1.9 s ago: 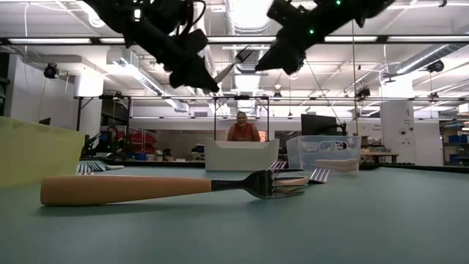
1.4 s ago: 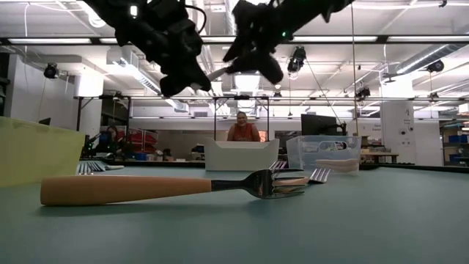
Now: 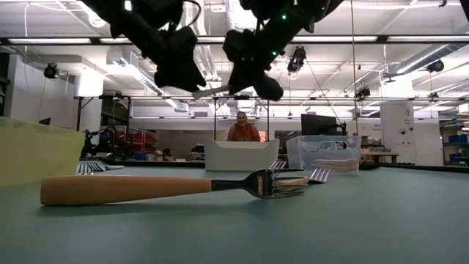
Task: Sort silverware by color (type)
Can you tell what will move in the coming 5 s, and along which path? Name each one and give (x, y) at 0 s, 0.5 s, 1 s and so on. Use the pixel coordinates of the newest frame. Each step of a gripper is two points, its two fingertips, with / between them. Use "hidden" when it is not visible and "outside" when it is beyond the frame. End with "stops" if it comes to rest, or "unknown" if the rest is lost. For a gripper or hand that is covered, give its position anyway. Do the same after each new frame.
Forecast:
white-handled fork: (222, 89) (232, 106) (236, 128) (235, 138) hidden hidden hidden hidden hidden hidden hidden
robot's left gripper: (200, 92)/(204, 85) (192, 44)/(196, 40) (187, 46)/(192, 44) (185, 50)/(189, 48) (184, 50)/(189, 48) (185, 50)/(190, 48) (179, 64)/(184, 60) (170, 77)/(177, 71) (153, 91)/(164, 86) (142, 101)/(153, 96) (139, 103)/(148, 99)
robot's right gripper: (230, 92)/(229, 91) (232, 106)/(232, 105) (244, 128)/(244, 127) (241, 139)/(241, 139) (242, 150)/(242, 150) (239, 152)/(239, 151) (234, 134)/(236, 133) (239, 118)/(240, 118) (247, 90)/(248, 89) (254, 74)/(255, 75) (275, 74)/(276, 77)

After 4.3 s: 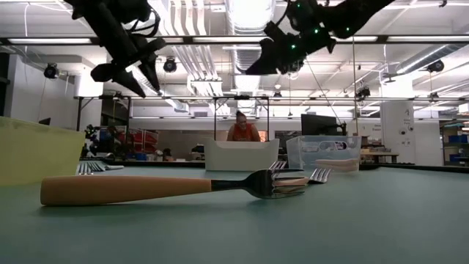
robot's left gripper: (145, 97)/(157, 91) (144, 101)/(153, 97) (122, 115)/(133, 112) (103, 134)/(117, 134) (104, 143)/(118, 143) (112, 146)/(124, 148) (109, 157)/(121, 160) (101, 152)/(109, 152) (100, 153)/(99, 152) (99, 156)/(97, 155) (96, 166)/(93, 166)
robot's right gripper: (246, 72)/(248, 73) (263, 67)/(264, 70) (301, 95)/(302, 98) (289, 103)/(289, 104) (285, 106)/(286, 107) (283, 116)/(284, 117) (282, 116)/(283, 117) (278, 113)/(278, 113) stops

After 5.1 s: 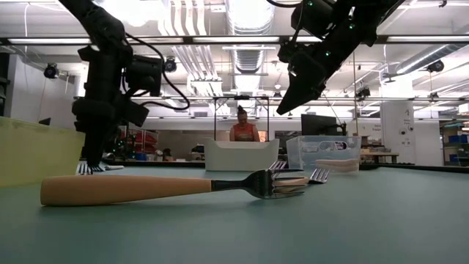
wooden-handled fork: (86, 173) (86, 173) (91, 172) (123, 164) (171, 155) (180, 159) (183, 167) (182, 172) stops
robot's left gripper: (94, 167)/(92, 166) (92, 169)/(90, 168) (92, 168)/(92, 168) (125, 153)/(125, 153) (158, 128)/(158, 128) (165, 134)/(165, 134) (163, 152)/(163, 152) (167, 147)/(170, 147) (180, 141)/(187, 138) (182, 143)/(192, 139) (169, 170)/(188, 166)
robot's right gripper: (278, 113)/(279, 114) (278, 113)/(279, 114) (278, 113)/(278, 114) (278, 113)/(279, 114) (272, 109)/(274, 110) (272, 112)/(273, 113) (276, 116)/(277, 117) (285, 123)/(286, 124) (307, 126)/(307, 125) (317, 110)/(317, 109) (317, 103)/(316, 103)

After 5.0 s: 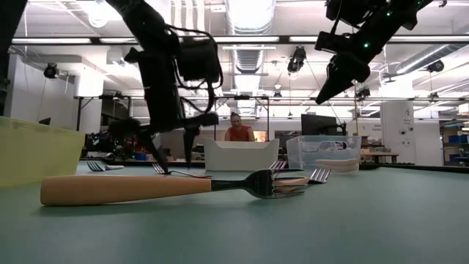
wooden-handled fork: (182, 172) (181, 172) (174, 173) (155, 164) (131, 118) (106, 72) (77, 52) (41, 72) (4, 92) hidden hidden
robot's left gripper: (169, 170)/(188, 166) (165, 173)/(181, 172) (164, 176)/(173, 176) (165, 175)/(166, 175) (159, 154)/(159, 154) (151, 88)/(151, 88) (81, 60)/(81, 60) (6, 73)/(6, 73) (2, 90)/(2, 90) outside outside
robot's right gripper: (317, 103)/(316, 103) (315, 103)/(315, 102) (315, 103)/(315, 102) (315, 103)/(315, 102) (314, 102)/(314, 101) (310, 99)/(310, 99) (303, 93)/(303, 92) (303, 92)/(303, 92) (301, 90)/(301, 90) stops

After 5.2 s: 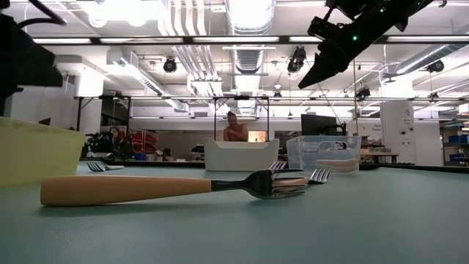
robot's left gripper: outside outside outside outside (137, 49)/(141, 45) (161, 71)/(164, 70) (189, 67)/(189, 64) (179, 27)/(178, 22) (163, 49)/(164, 45) (138, 92)/(142, 90) (115, 136)/(120, 137)
robot's right gripper: (299, 87)/(299, 87) (299, 87)/(299, 87) (299, 87)/(299, 87) (297, 86)/(298, 86) (292, 80)/(293, 80) (292, 80)/(294, 81) (286, 52)/(287, 56) (270, 41)/(271, 45) (275, 74)/(277, 76) (296, 102)/(297, 102) (290, 100)/(290, 100)

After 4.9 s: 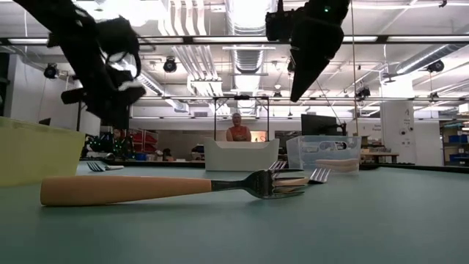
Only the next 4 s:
white-handled fork: (106, 167) (106, 167) (114, 162) (122, 156) (130, 151) (170, 100) (210, 58) (226, 49) (231, 43)
robot's left gripper: (121, 128)/(126, 128) (117, 154)/(126, 155) (112, 168)/(123, 172) (117, 173)/(119, 173) (146, 141)/(146, 141) (175, 89)/(176, 89) (214, 24)/(214, 24) (226, 29)/(226, 29) (228, 21)/(228, 21)
robot's right gripper: (295, 101)/(295, 102) (293, 105)/(292, 104) (295, 117)/(295, 117) (295, 117)/(294, 118) (292, 125)/(292, 125) (271, 82)/(274, 82) (269, 42)/(271, 44) (266, 29)/(267, 32) (265, 15)/(265, 23)

